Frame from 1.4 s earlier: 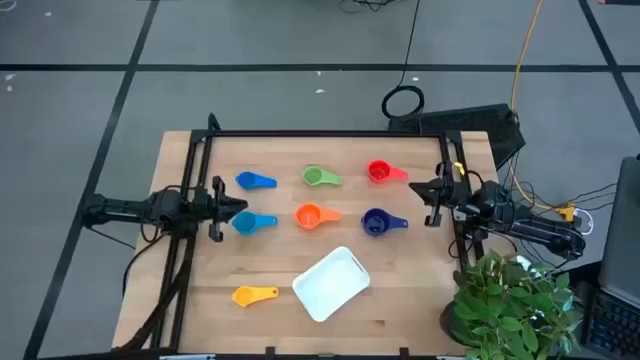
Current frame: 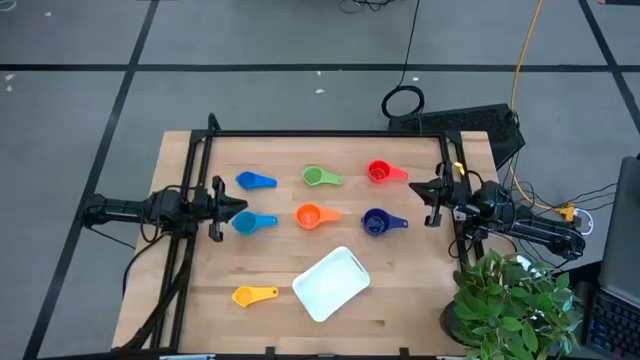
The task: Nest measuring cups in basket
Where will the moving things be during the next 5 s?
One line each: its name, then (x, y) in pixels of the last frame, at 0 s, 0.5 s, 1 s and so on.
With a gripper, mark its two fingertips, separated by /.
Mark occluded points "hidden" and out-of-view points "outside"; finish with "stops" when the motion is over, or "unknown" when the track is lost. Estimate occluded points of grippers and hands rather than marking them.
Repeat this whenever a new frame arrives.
robot's left gripper: (249, 204)/(249, 207) (249, 204)/(249, 207) (249, 204)/(249, 207) (247, 202)/(247, 205) (242, 197)/(242, 200) (259, 182)/(260, 185) (285, 185)/(291, 198) (299, 198)/(305, 211) (299, 204)/(304, 213) (301, 207)/(302, 207) (303, 197)/(303, 197)

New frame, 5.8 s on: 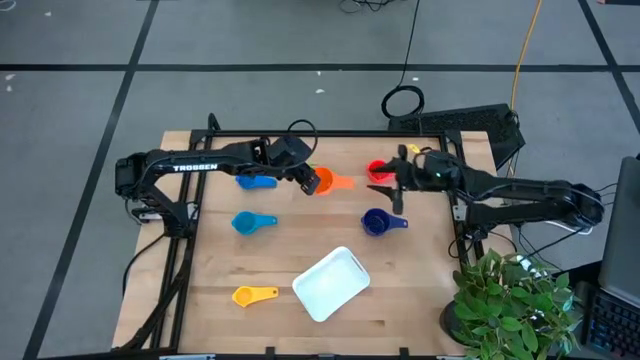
orange measuring cup: (329, 181) (329, 181) (330, 182) (331, 183) (330, 183) (331, 182) (339, 186) (355, 198) (371, 210) (380, 216) (383, 218)
robot's left gripper: (314, 171)/(314, 171) (314, 170)/(314, 171) (314, 172)/(314, 172) (316, 173)/(316, 173) (315, 173)/(315, 173) (314, 172)/(316, 174) (312, 166)/(318, 174) (310, 156)/(315, 167) (316, 171)/(320, 182) stops
robot's right gripper: (367, 184)/(369, 170) (347, 193)/(347, 179) (343, 190)/(346, 171) (341, 191)/(344, 174) (341, 189)/(342, 178) (342, 187)/(343, 179) (350, 186)/(352, 178) (378, 197)/(378, 189) (390, 219)/(390, 212) (394, 220)/(394, 213) (396, 222)/(396, 214)

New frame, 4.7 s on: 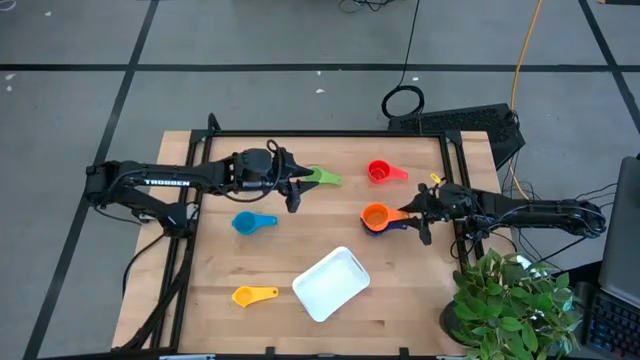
orange measuring cup: (382, 216) (383, 219) (384, 220) (376, 219) (368, 219) (363, 219) stops
navy measuring cup: (382, 222) (383, 222) (383, 222) (376, 222) (368, 221) (363, 221) stops
robot's right gripper: (396, 221)/(396, 213) (395, 224)/(396, 213) (394, 229)/(395, 216) (383, 227)/(383, 215) (372, 227)/(371, 214) (378, 219)/(379, 206) (381, 187)/(384, 173) (390, 177)/(394, 166) (398, 176)/(401, 165) (393, 179)/(397, 164) (391, 177)/(395, 166)

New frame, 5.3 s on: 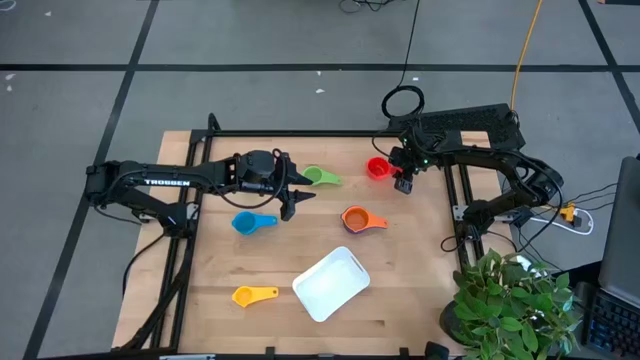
red measuring cup: (384, 169) (383, 169) (378, 167) (372, 185) (366, 206) (364, 213) stops
robot's left gripper: (314, 184)/(316, 195) (314, 184)/(316, 195) (314, 184)/(316, 195) (313, 179)/(315, 190) (312, 180)/(315, 191) (312, 180)/(315, 190) (312, 180)/(315, 190) (291, 185)/(294, 195) (252, 202)/(256, 212) (237, 209)/(242, 217) (239, 212)/(242, 216)
robot's right gripper: (392, 175)/(394, 168) (392, 176)/(394, 169) (386, 175)/(388, 168) (378, 196)/(379, 188) (378, 214)/(379, 205) (376, 219)/(377, 211) (375, 221)/(375, 209) (377, 218)/(378, 205) (381, 203)/(382, 189) stops

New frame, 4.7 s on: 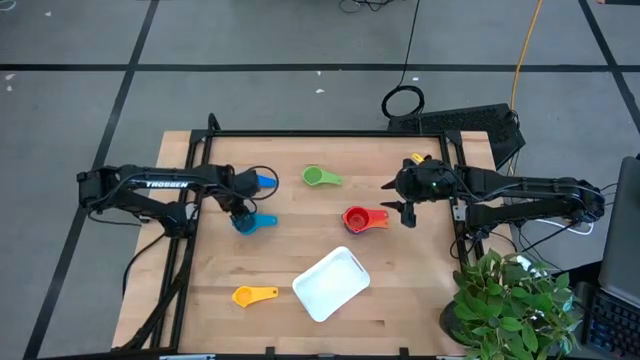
teal measuring cup: (253, 222) (257, 218) (275, 203) (303, 193) (317, 194) (323, 196) (326, 197) (326, 197) (330, 195) (342, 200) (356, 207)
robot's left gripper: (238, 208)/(243, 216) (241, 216)/(242, 216) (267, 195)/(267, 196) (293, 187)/(293, 187) (310, 190)/(310, 190) (314, 191)/(314, 191) (313, 191)/(314, 191) (313, 190)/(314, 191) (310, 182)/(313, 188) (315, 162)/(318, 170) (316, 169)/(318, 176)
robot's right gripper: (381, 203)/(382, 188) (381, 203)/(382, 188) (374, 201)/(374, 186) (354, 199)/(354, 178) (342, 202)/(341, 181) (337, 203)/(336, 183) (338, 200)/(337, 188) (338, 199)/(337, 191) (343, 198)/(342, 191) (364, 199)/(364, 192) (377, 213)/(377, 206)

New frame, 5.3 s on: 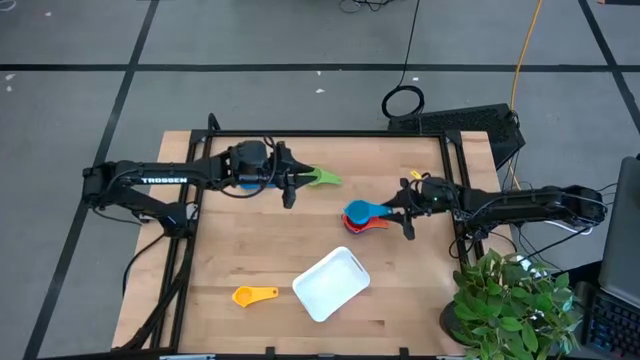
green measuring cup: (320, 177) (320, 177) (320, 177) (320, 177) (319, 178) (318, 178) (328, 182) (340, 187) (352, 192) (367, 205) (369, 215)
robot's left gripper: (316, 170)/(317, 178) (315, 170)/(317, 177) (305, 164)/(307, 171) (303, 159)/(306, 165) (307, 165)/(310, 171) (306, 171)/(309, 176) (305, 173)/(305, 173) (328, 179)/(328, 179) (346, 187)/(346, 187) (358, 199)/(358, 199) (359, 208)/(359, 208)
robot's right gripper: (379, 216)/(379, 209) (380, 220)/(379, 211) (377, 214)/(377, 200) (375, 196)/(376, 183) (376, 196)/(376, 182) (376, 195)/(377, 182) (376, 195)/(377, 182) (383, 181)/(387, 168) (393, 170)/(400, 158) stops

